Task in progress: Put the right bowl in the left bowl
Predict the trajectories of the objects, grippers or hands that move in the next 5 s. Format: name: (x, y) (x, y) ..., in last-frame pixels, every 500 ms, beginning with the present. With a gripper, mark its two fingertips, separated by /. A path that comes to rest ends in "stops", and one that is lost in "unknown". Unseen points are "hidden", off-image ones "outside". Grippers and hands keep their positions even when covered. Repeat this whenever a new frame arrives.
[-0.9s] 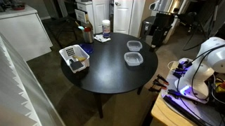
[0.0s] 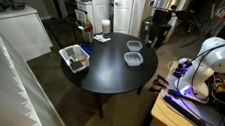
black robot gripper: (146, 46)/(152, 48) (140, 43)/(146, 44) (133, 40)/(141, 41) (128, 37)/(136, 38) (127, 36)/(135, 37) (126, 35)/(135, 37) (126, 36)/(135, 38) (126, 38)/(135, 41) (126, 41)/(134, 43) (126, 43)/(133, 45) (127, 45)/(131, 46)

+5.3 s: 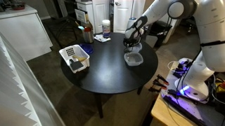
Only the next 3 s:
clear plastic bowl: (134, 47) (135, 46) (135, 45) (135, 45) (137, 49) (138, 53) (139, 56)
black robot gripper: (127, 47)/(130, 47) (127, 46)/(129, 47) (127, 46)/(129, 46) (127, 45)/(128, 46) (128, 49)/(130, 49) (129, 53)/(131, 53) (130, 56)/(132, 56)

